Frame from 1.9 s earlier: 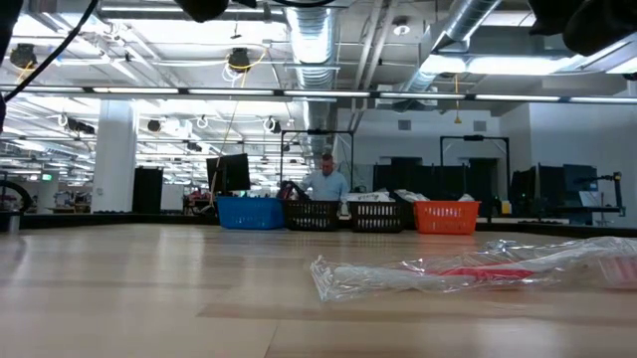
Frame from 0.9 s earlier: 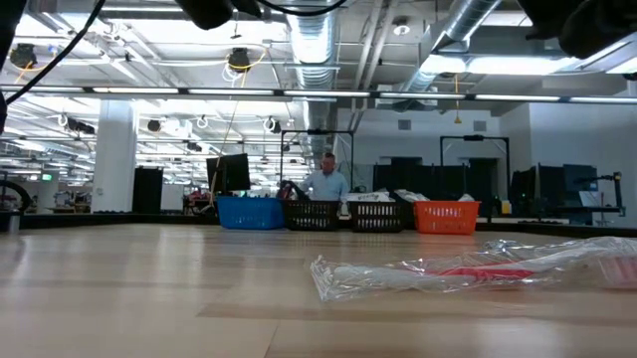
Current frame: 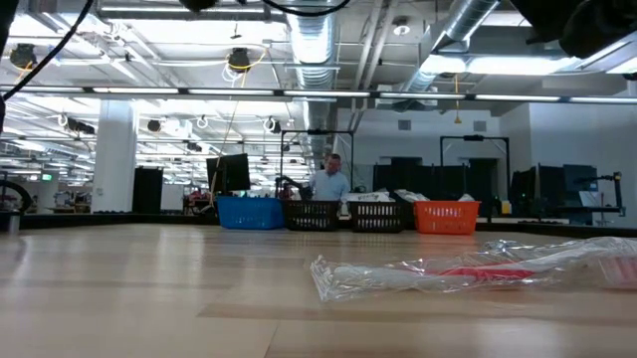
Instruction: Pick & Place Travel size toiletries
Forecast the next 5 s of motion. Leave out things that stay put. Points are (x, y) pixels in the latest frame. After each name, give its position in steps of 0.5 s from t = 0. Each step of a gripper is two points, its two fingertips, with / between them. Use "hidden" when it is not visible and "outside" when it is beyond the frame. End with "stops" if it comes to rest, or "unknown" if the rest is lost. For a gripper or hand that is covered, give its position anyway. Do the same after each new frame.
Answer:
white Vanity Pack pouch: hidden hidden hidden (354, 74) (372, 86) (374, 91) (383, 72) (396, 24) (403, 42) hidden hidden
robot's left gripper: outside outside outside (334, 34)/(334, 34) (346, 63)/(346, 62) (348, 62)/(348, 62) (348, 63)/(348, 63) (347, 64)/(353, 41) (353, 21)/(367, 2) outside outside
robot's right gripper: outside outside outside outside/(383, 14) (377, 33)/(356, 59) (373, 26)/(344, 60) (362, 35)/(355, 43) outside (405, 17)/(405, 17) outside outside

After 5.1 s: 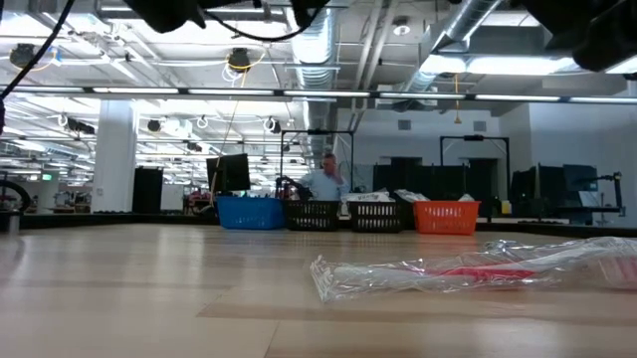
white Vanity Pack pouch: hidden hidden hidden hidden hidden (379, 39) (378, 49) (376, 56) (377, 126) (377, 175) (382, 188)
robot's left gripper: outside outside outside outside (363, 19)/(363, 17) (360, 31)/(360, 29) (361, 45)/(361, 43) (352, 37)/(356, 24) (318, 42)/(324, 29) (319, 39)/(324, 26) (320, 37)/(325, 24)
robot's right gripper: outside outside outside outside outside (402, 7)/(389, 30) (393, 21)/(386, 34) (389, 56)/(389, 56) (389, 109)/(389, 109) (387, 164)/(387, 164) (387, 167)/(387, 167)

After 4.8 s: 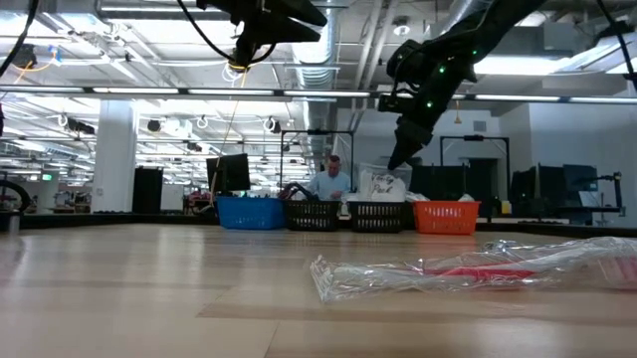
wrapped gray toothbrush: (562, 252) (562, 252) (562, 252) (562, 252) (562, 252) (562, 252) (562, 252) (562, 252) (561, 252) (527, 252) (485, 251)
robot's left gripper: (319, 38)/(325, 26) (320, 36)/(326, 23) (321, 35)/(326, 22) (321, 35)/(326, 22) (321, 34)/(326, 21) (322, 27)/(326, 13) (323, 24)/(327, 10) stops
robot's right gripper: (389, 168)/(389, 168) (384, 166)/(384, 166) (384, 184)/(384, 184) (368, 163)/(368, 160) (382, 107)/(379, 110) (504, 78)/(471, 99) (574, 189)/(539, 182) (576, 230)/(533, 218) (586, 255)/(520, 235) (532, 255)/(495, 242) (496, 243)/(494, 242)

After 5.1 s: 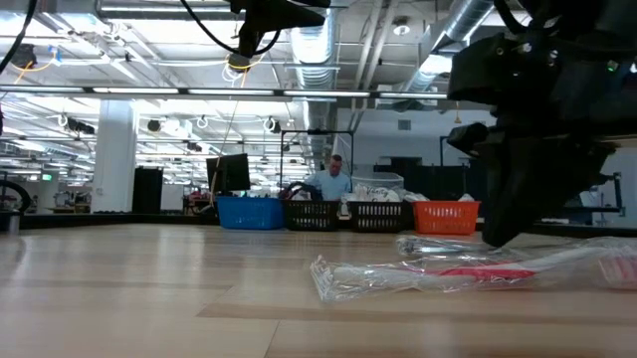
wrapped gray toothbrush: (480, 250) (472, 250) (472, 251) (472, 251) (470, 250) (445, 134) hidden hidden hidden hidden hidden
robot's left gripper: (324, 21)/(328, 7) (324, 21)/(328, 7) (324, 20)/(328, 6) (324, 20)/(328, 6) (324, 20)/(328, 6) (322, 26)/(326, 12) outside outside outside outside outside
robot's right gripper: (491, 242)/(490, 242) (485, 203)/(483, 203) (490, 210)/(462, 210) (479, 263)/(447, 256) (454, 258)/(451, 257) (436, 190)/(433, 191) outside outside outside outside outside

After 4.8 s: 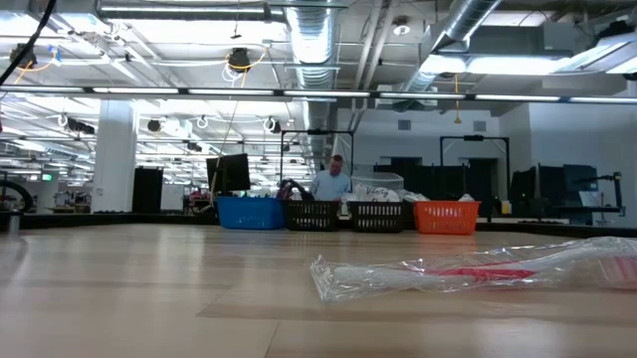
robot's left gripper: outside outside outside outside outside outside outside (310, 77)/(314, 75) (271, 174)/(274, 173) (263, 206)/(269, 205) (270, 146)/(288, 140)

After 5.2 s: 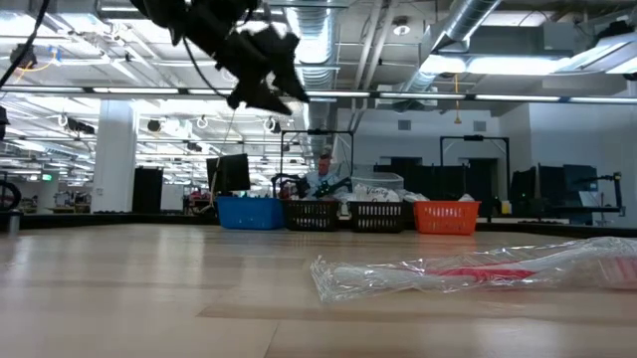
wrapped red and white toothbrush: (486, 271) (486, 271) (488, 271) (497, 276) (554, 324) (569, 336) (569, 336) (563, 333) (532, 320) (501, 307) (476, 296)
robot's left gripper: (290, 116)/(306, 106) (335, 103)/(343, 87) (452, 170)/(469, 159) (476, 238)/(509, 224) (495, 287)/(513, 287) (504, 185)/(504, 184) (479, 114)/(479, 114) (430, 6)/(430, 6) (387, 80)/(387, 80) (377, 39)/(377, 39) outside
robot's right gripper: outside outside (579, 93)/(520, 101) (521, 74)/(503, 82) (533, 53)/(509, 67) (557, 38)/(518, 61) outside outside outside (541, 279)/(541, 279) (458, 146)/(458, 146)

